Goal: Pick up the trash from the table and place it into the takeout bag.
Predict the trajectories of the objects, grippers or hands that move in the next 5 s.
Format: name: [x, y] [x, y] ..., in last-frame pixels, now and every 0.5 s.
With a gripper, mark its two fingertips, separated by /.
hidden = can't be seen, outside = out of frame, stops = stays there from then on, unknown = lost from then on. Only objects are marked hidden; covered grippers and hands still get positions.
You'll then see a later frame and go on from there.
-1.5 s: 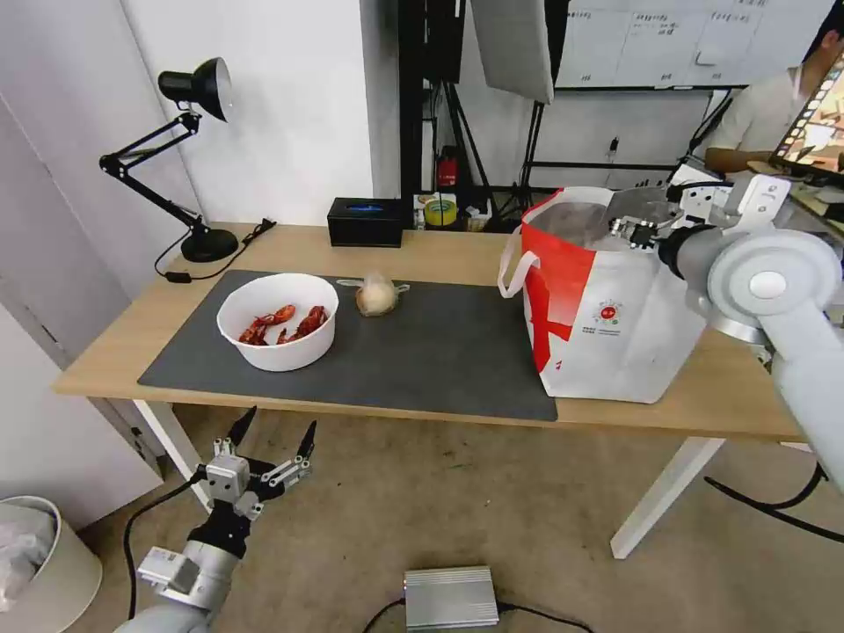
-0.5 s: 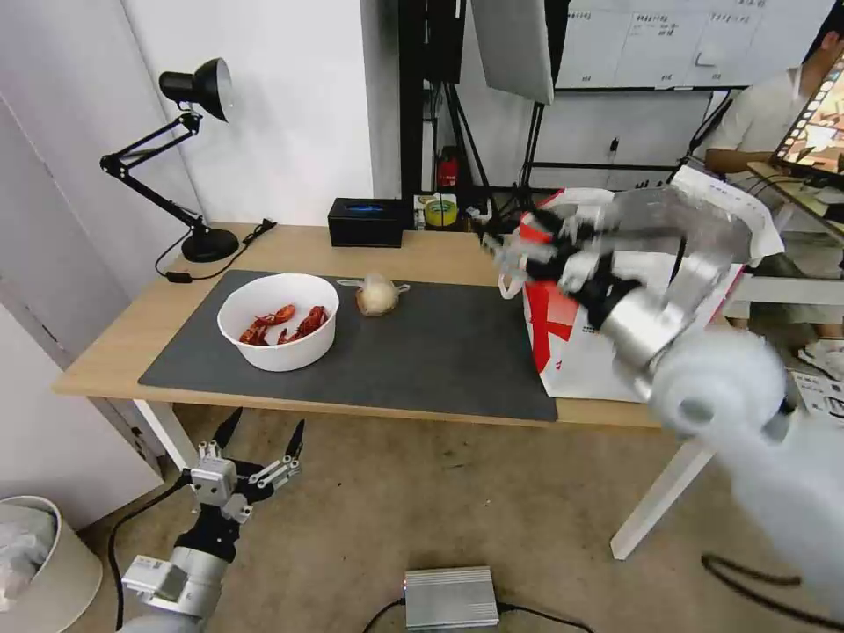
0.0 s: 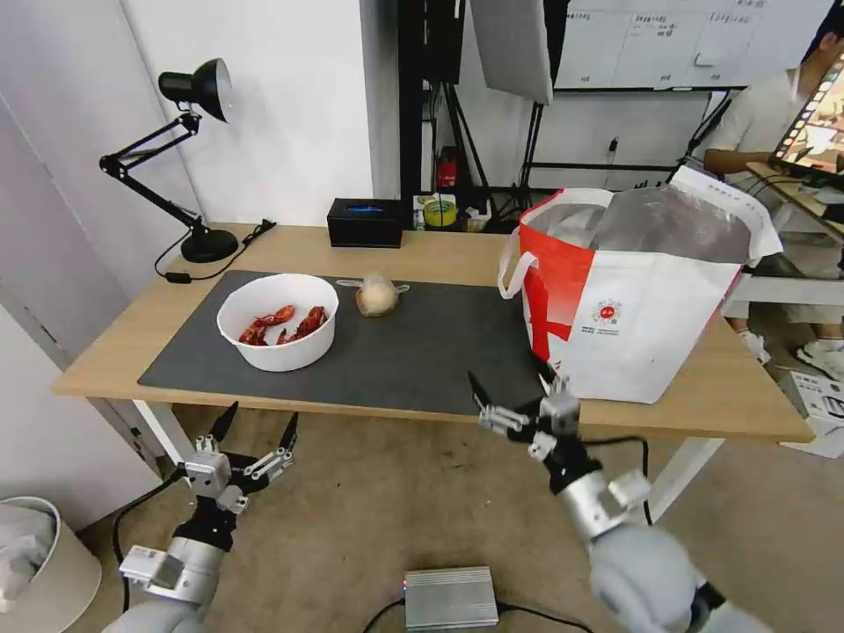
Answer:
robot's left gripper: [234, 406]/[297, 416] [241, 407]/[300, 417] [242, 411]/[300, 421] [241, 415]/[298, 427] [245, 422]/[305, 435] [232, 426]/[292, 436] stops
robot's right gripper: [530, 353]/[471, 375] [547, 399]/[490, 409] [549, 410]/[492, 417] [526, 389]/[472, 394] [453, 293]/[406, 303] [412, 264]/[371, 272] [396, 270]/[356, 278] [399, 281]/[360, 291] [395, 289]/[365, 297] [381, 295]/[371, 297] [395, 303]/[394, 303]

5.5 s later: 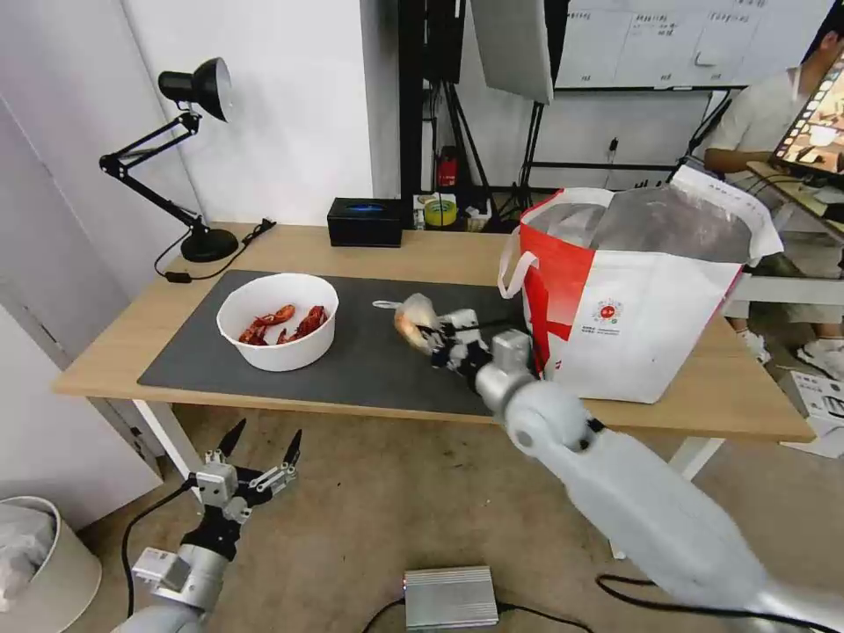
small knotted plastic bag of food scraps: [417, 323] [503, 242] [584, 194] [641, 209] [644, 220] [648, 226] hidden hidden hidden hidden hidden
robot's left gripper: [242, 423]/[301, 433] [244, 424]/[302, 433] [249, 426]/[306, 435] [253, 426]/[310, 436] [251, 423]/[308, 432] [251, 424]/[308, 431] [252, 423]/[309, 430] [247, 420]/[305, 427] [225, 419]/[286, 426] [219, 419]/[280, 425] [226, 423]/[285, 431]
robot's right gripper: [421, 324]/[420, 324] [490, 252]/[489, 253] [607, 180]/[605, 180] [650, 216]/[648, 216] [646, 225]/[644, 225] [663, 225]/[642, 222] [678, 226]/[624, 219] [663, 186]/[597, 179] [587, 242]/[524, 257] [577, 387]/[516, 397] [580, 435]/[519, 440]

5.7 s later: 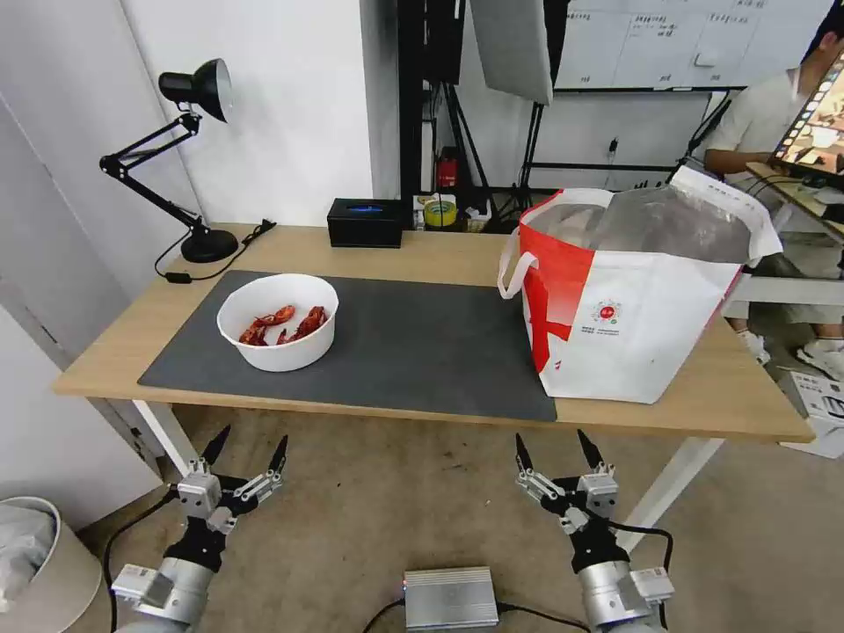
white bowl with crayfish shells: [278, 320] [278, 320] [278, 320] [278, 320] [278, 320] [278, 320] [278, 320] [278, 320] [277, 322] [278, 339] [280, 328]
robot's left gripper: [227, 430]/[286, 439] [227, 429]/[286, 438] [175, 387]/[240, 391] [128, 305]/[188, 298] [153, 307]/[207, 299] [178, 324]/[228, 317] [189, 322]/[237, 315] [206, 326]/[250, 320] [224, 327]/[244, 325] [233, 325]/[233, 325] [233, 297]/[234, 297]

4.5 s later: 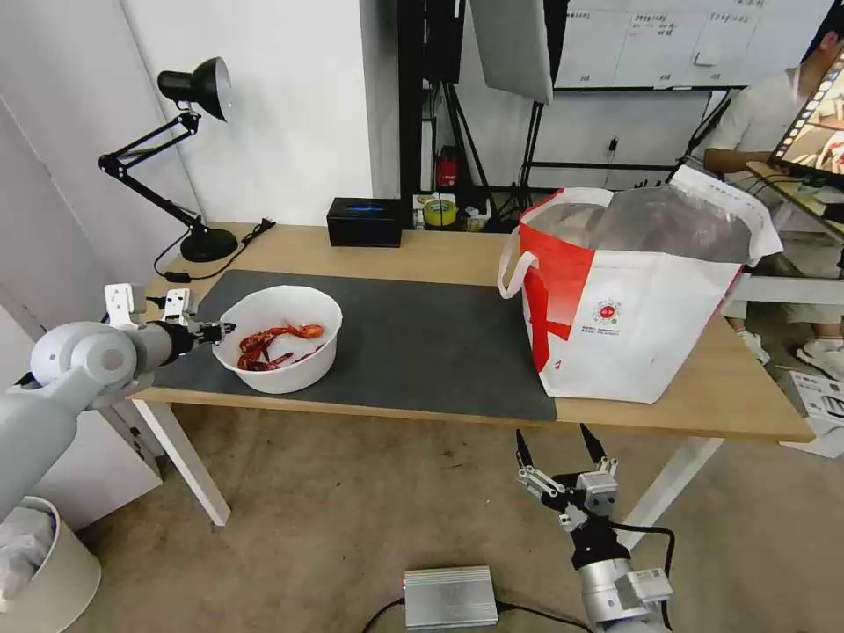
white bowl with crayfish shells: [278, 339] [280, 328] [309, 290] [365, 229] [430, 199] [495, 168] [561, 137] [586, 160] [611, 183] [613, 199] [616, 186]
robot's left gripper: [233, 325]/[233, 325] [233, 297]/[234, 297] [261, 257]/[261, 257] [309, 194]/[309, 194] [367, 148]/[367, 148] [456, 104]/[457, 103] [494, 104]/[494, 104] [511, 139]/[512, 139] [545, 159]/[545, 159] [546, 176]/[547, 176] [551, 160]/[552, 160]

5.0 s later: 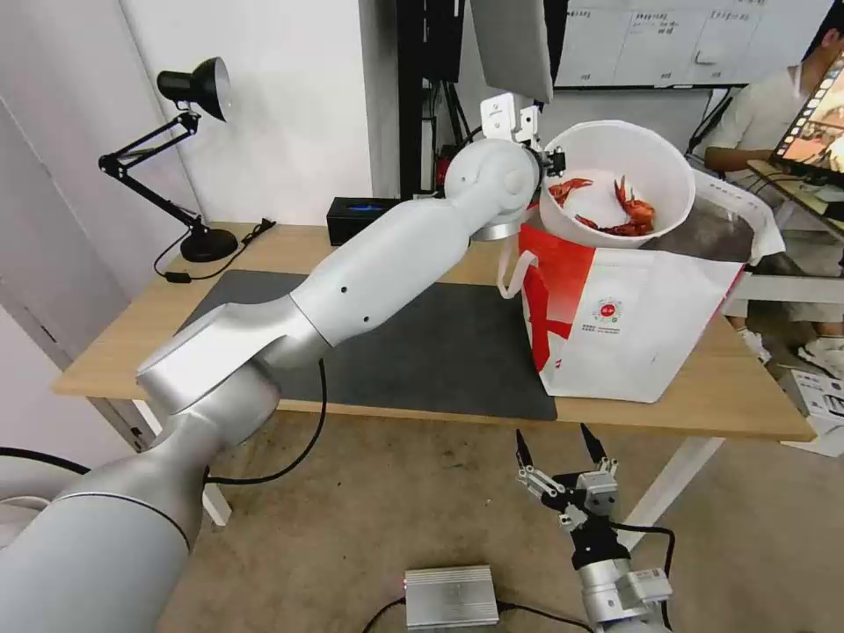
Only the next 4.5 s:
white bowl with crayfish shells: [616, 186] [622, 204] hidden hidden hidden hidden hidden hidden hidden hidden
robot's left gripper: [551, 160]/[552, 160] [554, 174]/[555, 174] [571, 183]/[593, 182] [522, 159]/[577, 159] [381, 175]/[436, 182] [269, 237]/[326, 244] [238, 324]/[297, 331] [217, 374]/[277, 377] [216, 398]/[276, 397] [217, 397]/[277, 396]

